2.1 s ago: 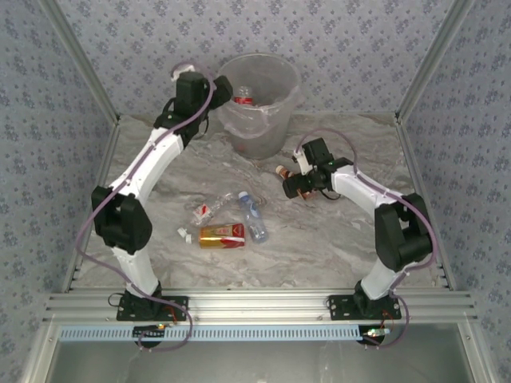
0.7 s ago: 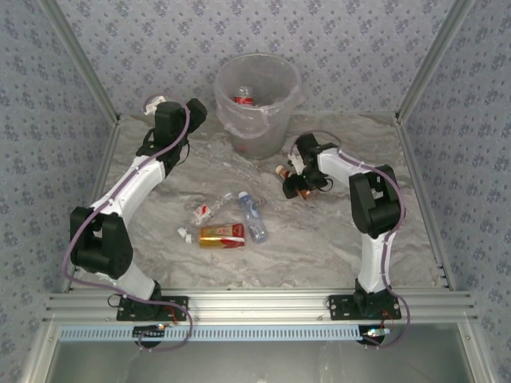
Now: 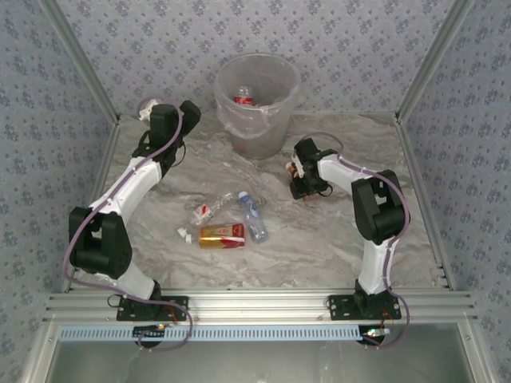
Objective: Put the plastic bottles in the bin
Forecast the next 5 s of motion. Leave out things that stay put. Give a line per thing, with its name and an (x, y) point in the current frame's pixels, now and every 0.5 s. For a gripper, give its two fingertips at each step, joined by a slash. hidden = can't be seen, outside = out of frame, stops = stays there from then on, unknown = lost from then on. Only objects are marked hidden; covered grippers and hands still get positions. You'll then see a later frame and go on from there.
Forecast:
brown coffee bottle: (299, 180) (303, 170) (309, 154) (311, 121) (307, 77) (296, 57) (284, 54) (263, 83) (255, 93) (252, 97) (252, 97)
robot's left gripper: (172, 128)/(190, 108) (173, 128)/(187, 106) (173, 136)/(187, 114) (167, 156)/(180, 133) (161, 172)/(176, 149) (152, 175)/(169, 152) (152, 177)/(168, 155) (150, 178)/(167, 156) (151, 180)/(169, 158) (157, 193)/(179, 174) (172, 194)/(196, 184)
robot's right gripper: (298, 194)/(313, 190) (301, 184)/(316, 181) (303, 168)/(319, 168) (305, 134)/(322, 134) (296, 92)/(313, 92) (286, 73)/(302, 72) (277, 66)/(292, 66) (271, 81)/(290, 76) (267, 86)/(288, 80) (280, 97)/(306, 91) (287, 125)/(315, 122)

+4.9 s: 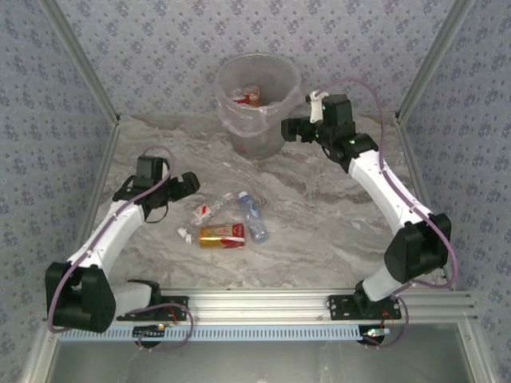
clear bottle with red and white label: (208, 211) (208, 211) (208, 211) (208, 211) (206, 209) (204, 207) (204, 205) (203, 197) (203, 171) (209, 144) (226, 104)
robot's left gripper: (169, 194)/(194, 183) (195, 195)/(220, 196) (200, 198)/(226, 205) (204, 197)/(228, 207) (195, 194)/(218, 203) (198, 194)/(216, 200) (200, 192)/(216, 196) (200, 187)/(215, 191) (198, 157)/(213, 160) (203, 126)/(219, 125) (223, 83)/(238, 81)
robot's right gripper: (286, 123)/(314, 120) (289, 133)/(317, 133) (293, 137)/(320, 138) (293, 138)/(321, 139) (293, 138)/(321, 139) (293, 138)/(322, 139) (295, 136)/(324, 138) (291, 139)/(319, 138) (285, 142)/(313, 138) (285, 143)/(314, 138) (293, 144)/(322, 140)

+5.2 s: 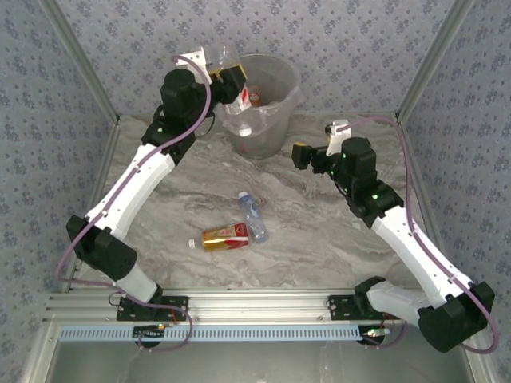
clear bottle with red and white label: (232, 88) (242, 67) (251, 54) (261, 67) (269, 93) stops
robot's left gripper: (226, 71)/(240, 68) (229, 51)/(243, 46) (236, 21)/(251, 15) (244, 53)/(263, 44) (242, 56)/(263, 44) (231, 45)/(252, 31) (227, 60)/(249, 45) (202, 130)/(223, 115) (161, 158)/(183, 140) (149, 169)/(170, 148) (146, 172)/(167, 151)
robot's right gripper: (297, 144)/(327, 140) (307, 149)/(338, 146) (310, 154)/(341, 152) (312, 159)/(343, 158) (312, 161)/(343, 159) (291, 181)/(319, 179) (261, 199)/(287, 197) (239, 198)/(264, 197) (236, 202)/(258, 200) (244, 211)/(264, 206) (245, 211)/(263, 207)

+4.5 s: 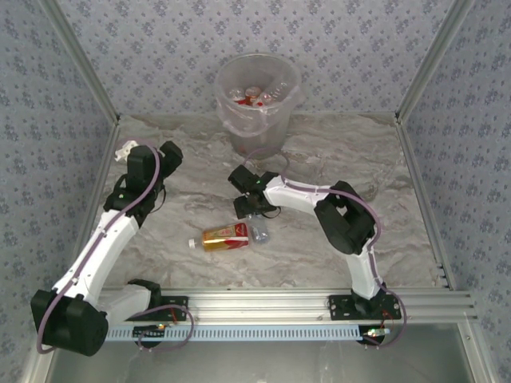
bluish water bottle: (254, 218) (258, 213) (262, 209) (272, 186) (284, 157) (292, 115) (286, 68) (271, 70) (261, 86) stops
robot's left gripper: (149, 169)/(170, 148) (146, 172)/(167, 151) (146, 174)/(166, 153) (146, 175)/(166, 154) (146, 177)/(166, 156) (144, 179)/(165, 159) (140, 183)/(160, 162) (132, 190)/(152, 168) (135, 193)/(155, 172) (148, 193)/(170, 174) (183, 196)/(210, 192)
robot's right gripper: (244, 211)/(264, 206) (245, 211)/(263, 207) (251, 204)/(264, 200) (259, 181)/(274, 179) (272, 153)/(287, 153) (287, 87)/(302, 88) (276, 45)/(291, 45) (260, 37)/(275, 35) (249, 49)/(273, 45) (250, 57)/(278, 50) (265, 82)/(295, 74)

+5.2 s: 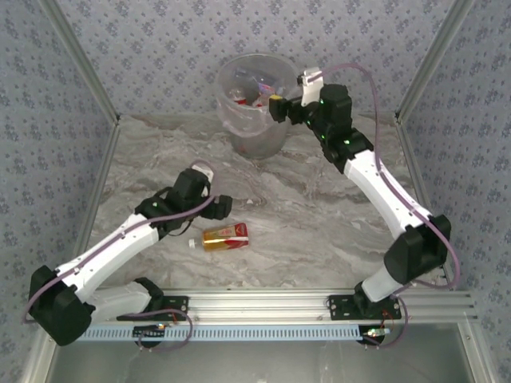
gold and red labelled bottle: (221, 238) (221, 238) (221, 238) (221, 238) (222, 236) (223, 233) (226, 226) (240, 193) (250, 133) (260, 83) (255, 49)
robot's left gripper: (197, 194)/(226, 201) (210, 208)/(226, 235) (217, 222)/(225, 250) (218, 226)/(225, 251) (221, 231)/(225, 252) (222, 233)/(226, 250) (226, 221)/(231, 236) (239, 186)/(250, 198) (247, 128)/(263, 138) (260, 74)/(279, 84) (255, 35)/(274, 45)
robot's right gripper: (274, 97)/(304, 88) (294, 139)/(325, 132) (310, 147)/(342, 143) (319, 150)/(352, 149) (325, 153)/(358, 153) (325, 154)/(358, 154) (326, 154)/(359, 154) (319, 156)/(351, 156) stops

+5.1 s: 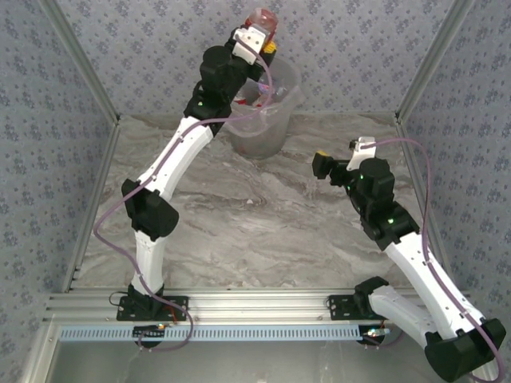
gold and red labelled bottle: (253, 43) (265, 66) (258, 81) (256, 90) stops
robot's left gripper: (250, 32)/(270, 43) (264, 53)/(277, 68) (257, 56)/(275, 79) (246, 52)/(270, 74) (232, 45)/(260, 64) (189, 90)/(223, 101) (127, 162)/(158, 153) (118, 197)/(146, 185) (137, 193)/(164, 187) (137, 189)/(164, 182) (137, 189)/(164, 182)
robot's right gripper: (320, 152)/(352, 153) (323, 158)/(354, 160) (323, 162)/(354, 164) (323, 163)/(354, 165) (324, 165)/(355, 168) (334, 166)/(366, 173) (359, 175)/(388, 187) (369, 186)/(396, 201) (355, 186)/(382, 194) (343, 185)/(371, 188) (346, 180)/(373, 183)

